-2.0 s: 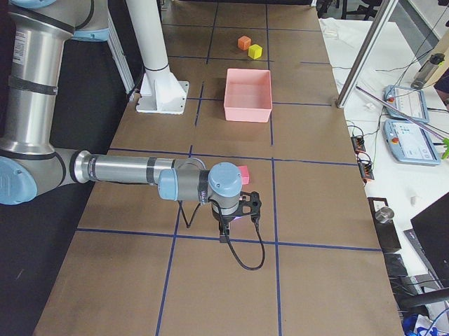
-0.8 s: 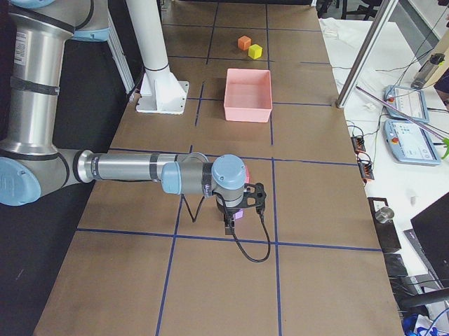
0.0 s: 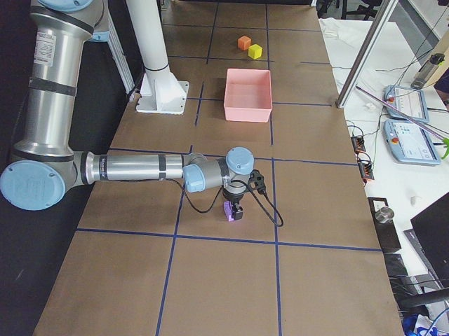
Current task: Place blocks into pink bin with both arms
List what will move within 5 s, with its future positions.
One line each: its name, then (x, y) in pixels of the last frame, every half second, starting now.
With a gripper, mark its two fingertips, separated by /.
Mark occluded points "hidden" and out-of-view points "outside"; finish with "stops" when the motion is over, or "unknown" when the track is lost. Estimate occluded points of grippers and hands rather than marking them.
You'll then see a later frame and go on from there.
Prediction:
purple block: (232, 211) (232, 211) (232, 211) (232, 211) (234, 187) (238, 150) (241, 113) (241, 105) (244, 104) (249, 106) (249, 106)
robot's left gripper: outside outside outside outside outside outside outside outside/(238, 1) (241, 11)/(241, 15) (243, 24)/(248, 29) (241, 33)/(249, 39)
robot's right gripper: (226, 196)/(233, 216) (227, 195)/(236, 214) (230, 198)/(238, 217) (228, 199)/(235, 216) (231, 199)/(236, 211) (237, 158)/(243, 170) (239, 108)/(242, 119) (234, 86)/(234, 97) (234, 82)/(234, 96) (238, 79)/(237, 94) (239, 81)/(238, 97)

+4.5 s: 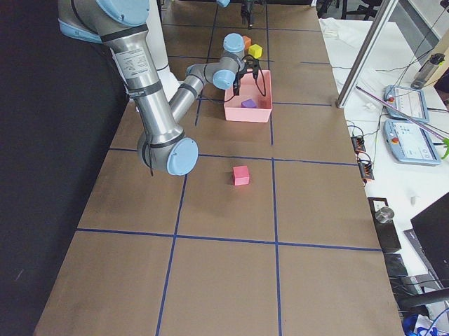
orange block: (244, 43) (244, 43) (244, 43) (245, 43) (246, 42) (248, 41) hidden hidden hidden hidden (239, 90)
robot's left gripper: (243, 24)/(248, 29) (241, 33)/(249, 39) (240, 35)/(248, 40) (238, 38)/(246, 43) (239, 43)/(244, 47) (242, 43)/(247, 45) (236, 61)/(241, 62) (232, 70)/(239, 71) stops
robot's right gripper: (238, 79)/(237, 94) (239, 81)/(238, 97) (239, 81)/(238, 97) (239, 82)/(237, 98) (239, 83)/(237, 99) (240, 84)/(238, 100) (246, 87)/(244, 103) (253, 110)/(250, 127) (249, 136)/(248, 152) (245, 157)/(247, 172) (243, 164)/(246, 179)

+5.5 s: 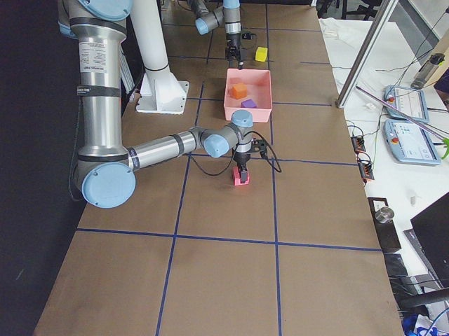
pinkish-red block: (241, 175) (242, 153) (243, 130) (244, 108) (239, 94) (237, 92) (237, 97) stops
robot's left gripper: (231, 68)/(240, 70) (231, 68)/(240, 70) (231, 67)/(240, 68) (233, 62)/(242, 63) (245, 52)/(254, 52) (255, 45)/(262, 47) (262, 40)/(265, 47) (265, 40)/(263, 48) (261, 44)/(257, 51) (262, 44)/(258, 51) (264, 46)/(261, 53)
robot's right gripper: (239, 167)/(242, 182) (238, 170)/(241, 184) (241, 155)/(244, 164) (242, 105)/(244, 115) (238, 87)/(239, 96) (234, 85)/(234, 99) (235, 88)/(235, 102) (235, 97)/(236, 112) (235, 102)/(236, 117) stops

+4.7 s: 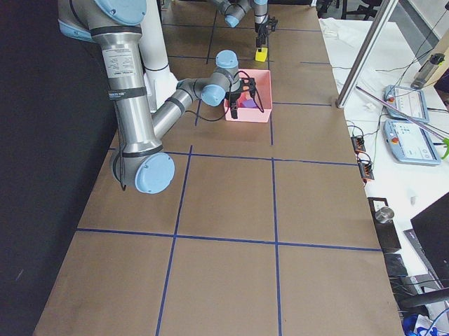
yellow block: (261, 54) (260, 53) (259, 53) (258, 52) (258, 52) (258, 52) (258, 52) (257, 53) (256, 55) (254, 67) (251, 79)
robot's left gripper: (263, 44)/(259, 52) (265, 46)/(261, 53) (264, 47)/(261, 53) (264, 46)/(260, 53) (262, 47)/(256, 52) (261, 47)/(255, 53) (260, 49)/(254, 54) (259, 51)/(255, 54) (256, 54)/(255, 55) (247, 64)/(247, 65) (249, 61)/(249, 63)

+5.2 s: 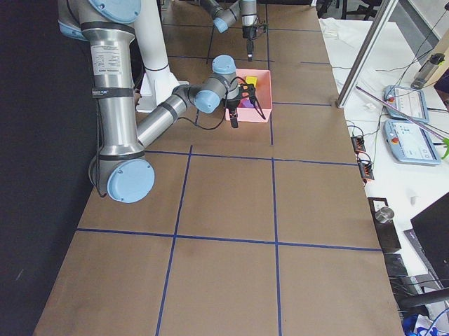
robot's left gripper: (251, 59)/(250, 62) (255, 44)/(252, 47) (256, 19)/(252, 24) outside/(250, 5) outside outside outside outside stops
robot's right gripper: (234, 112)/(236, 127) (239, 128)/(243, 145) (243, 162)/(250, 181) (238, 188)/(245, 209) (227, 200)/(233, 224) (221, 204)/(226, 228) (217, 203)/(221, 227) (214, 204)/(218, 228) (214, 205)/(218, 229) (215, 205)/(218, 230) (210, 204)/(213, 228)

